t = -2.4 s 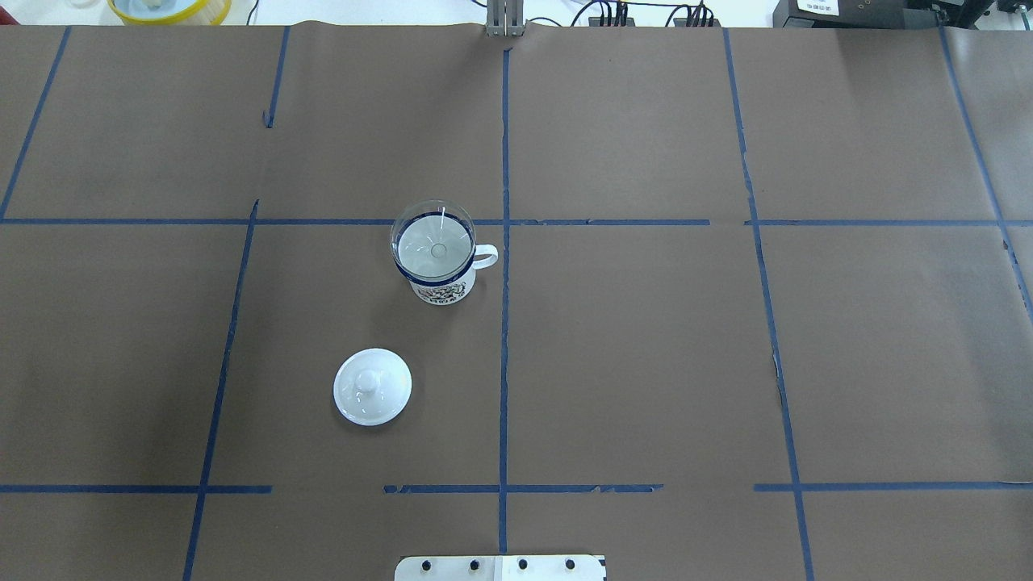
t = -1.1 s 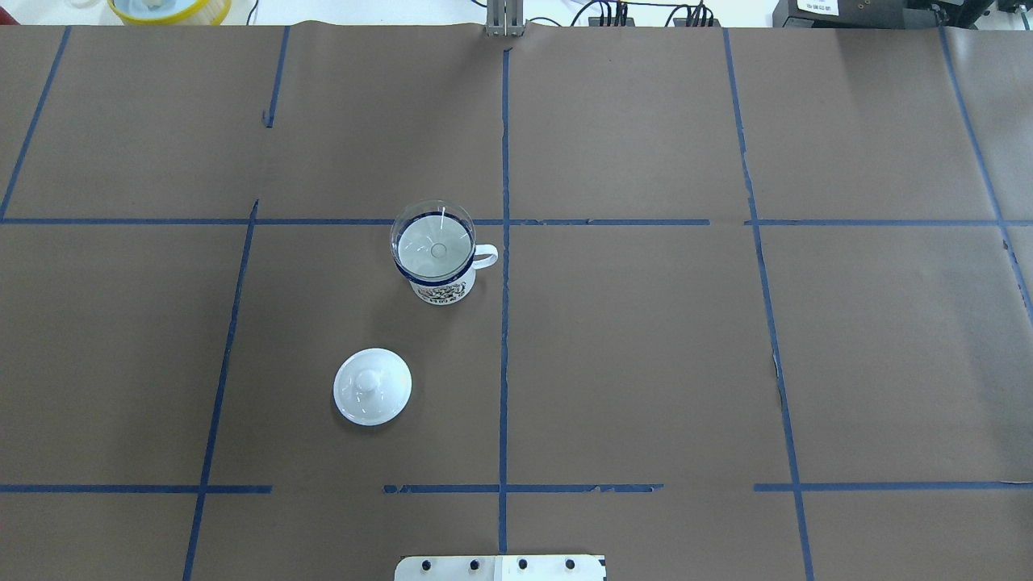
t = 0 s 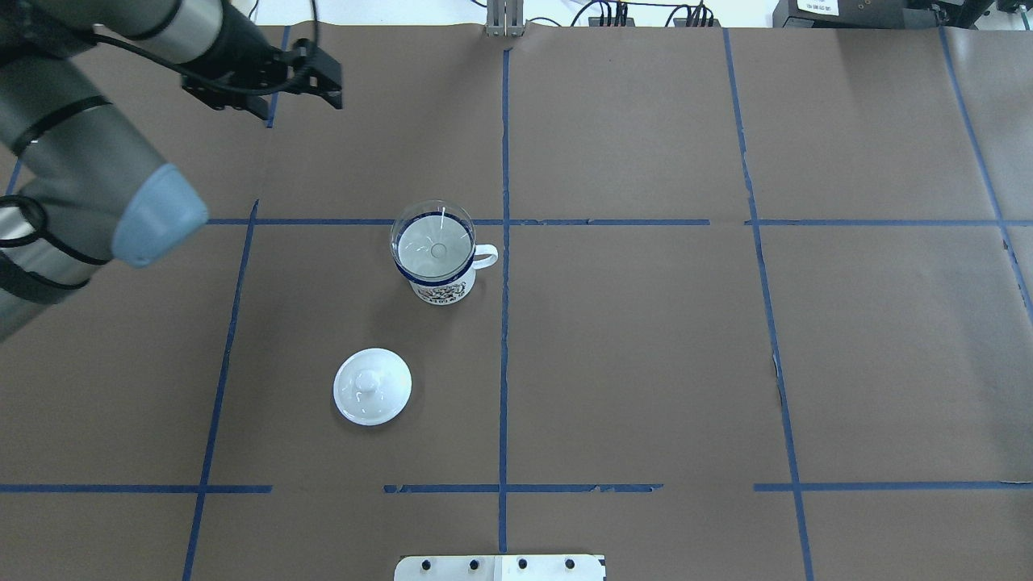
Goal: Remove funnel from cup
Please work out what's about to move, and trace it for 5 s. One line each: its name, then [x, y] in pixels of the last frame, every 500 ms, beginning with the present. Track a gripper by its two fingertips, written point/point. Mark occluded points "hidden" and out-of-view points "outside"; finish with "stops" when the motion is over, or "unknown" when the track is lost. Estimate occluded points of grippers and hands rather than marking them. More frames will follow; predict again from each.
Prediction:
clear glass funnel: [434, 244] [434, 244] [434, 244] [434, 244] [433, 244] [421, 231] [404, 193] [388, 164] [374, 148] [359, 132] [355, 135]
robot's left gripper: [264, 109]/[331, 101] [407, 174]/[473, 153] [439, 232]/[501, 213] [453, 248]/[496, 235] [471, 238]/[474, 237] [460, 217]/[463, 216] [438, 176]/[441, 175] [430, 89]/[433, 87] [406, 70]/[408, 68] [378, 100]/[380, 98] [372, 102]/[373, 100]

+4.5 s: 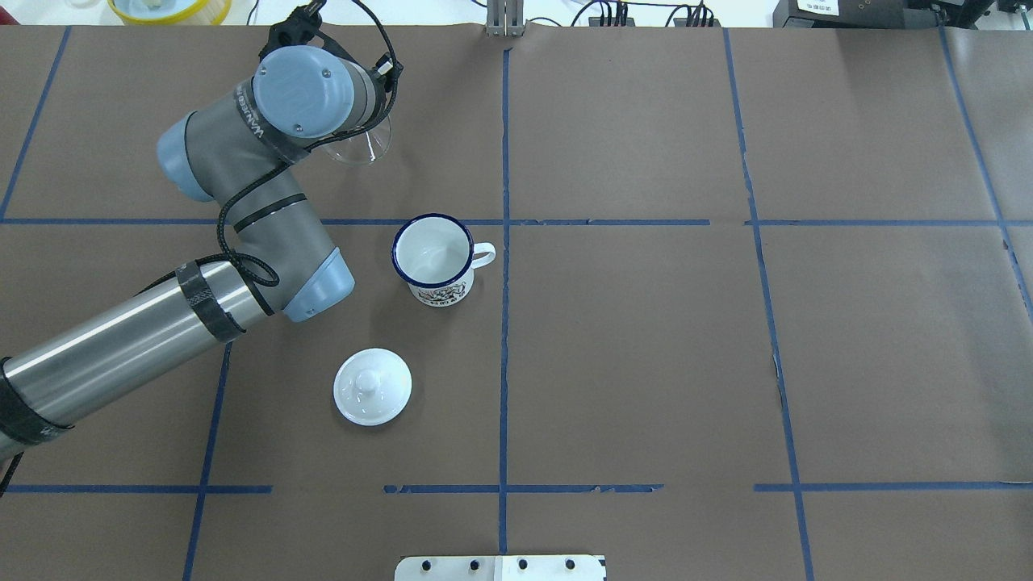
robot's left gripper: [377, 100]/[379, 98] [371, 102]/[373, 100] [369, 109]/[370, 107] [368, 116]/[375, 108] [359, 110]/[395, 78] [289, 126]/[357, 99] [261, 235]/[337, 227] [305, 355]/[376, 348] [338, 376]/[399, 370] stops

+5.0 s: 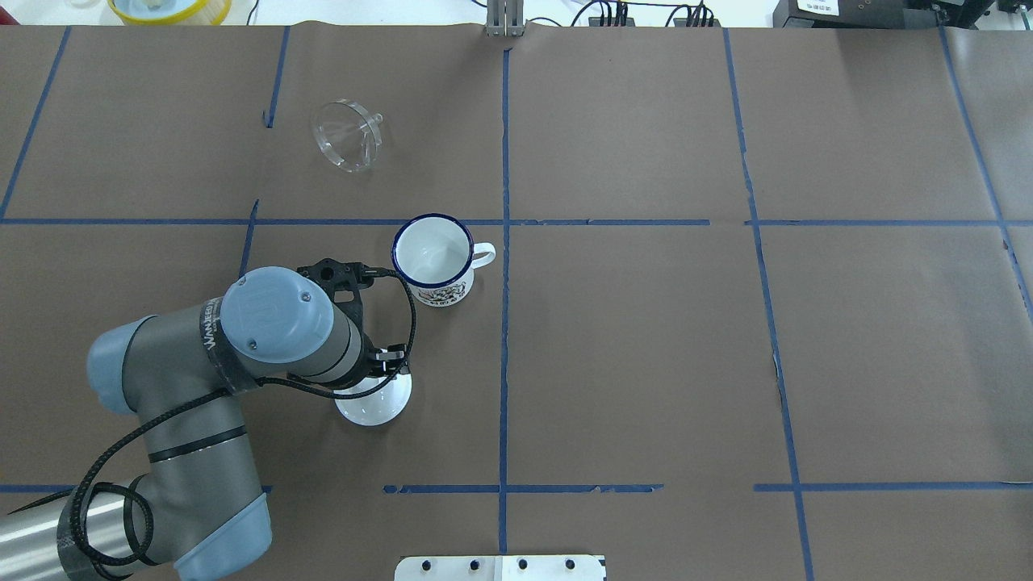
white round lid with knob: [373, 387] [373, 384] [362, 359] [355, 304] [388, 231] [416, 207] [424, 216] [427, 232] [430, 248] [433, 253] [435, 257]
robot's left gripper: [344, 377]/[393, 373] [357, 376]/[384, 374] [350, 368]/[375, 365] [328, 287]/[357, 282] [366, 207]/[394, 201] [401, 194]/[426, 189] [410, 203]/[435, 198] [412, 216]/[437, 211] [415, 234]/[439, 229] [414, 244]/[439, 239] [418, 243]/[443, 238]

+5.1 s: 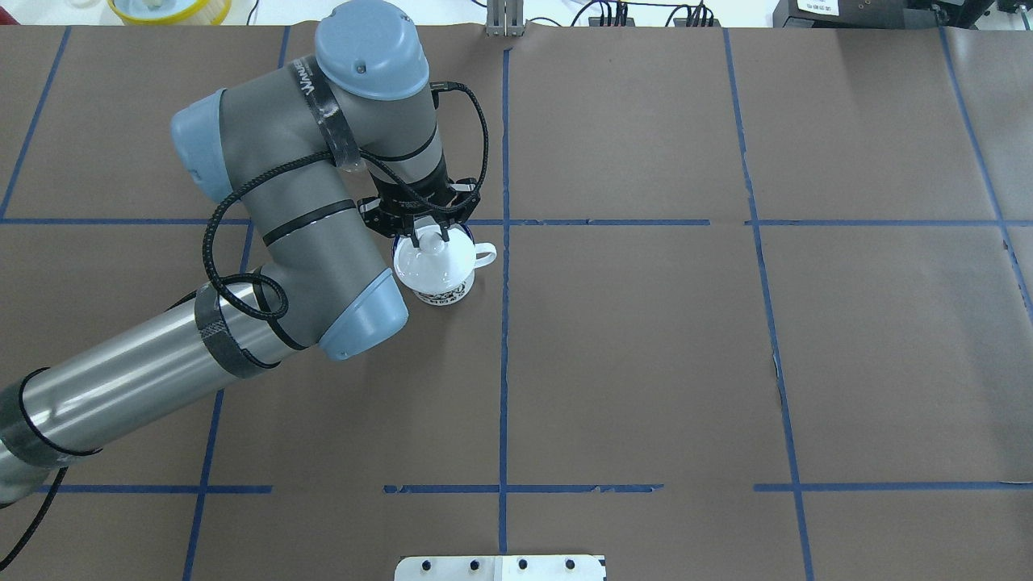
robot's left gripper: [419, 242]/[443, 237] [418, 233]/[442, 227] [420, 224]/[444, 218] [414, 225]/[438, 218] [412, 226]/[436, 219] [390, 228]/[454, 211] [277, 167]/[348, 165] outside outside outside outside

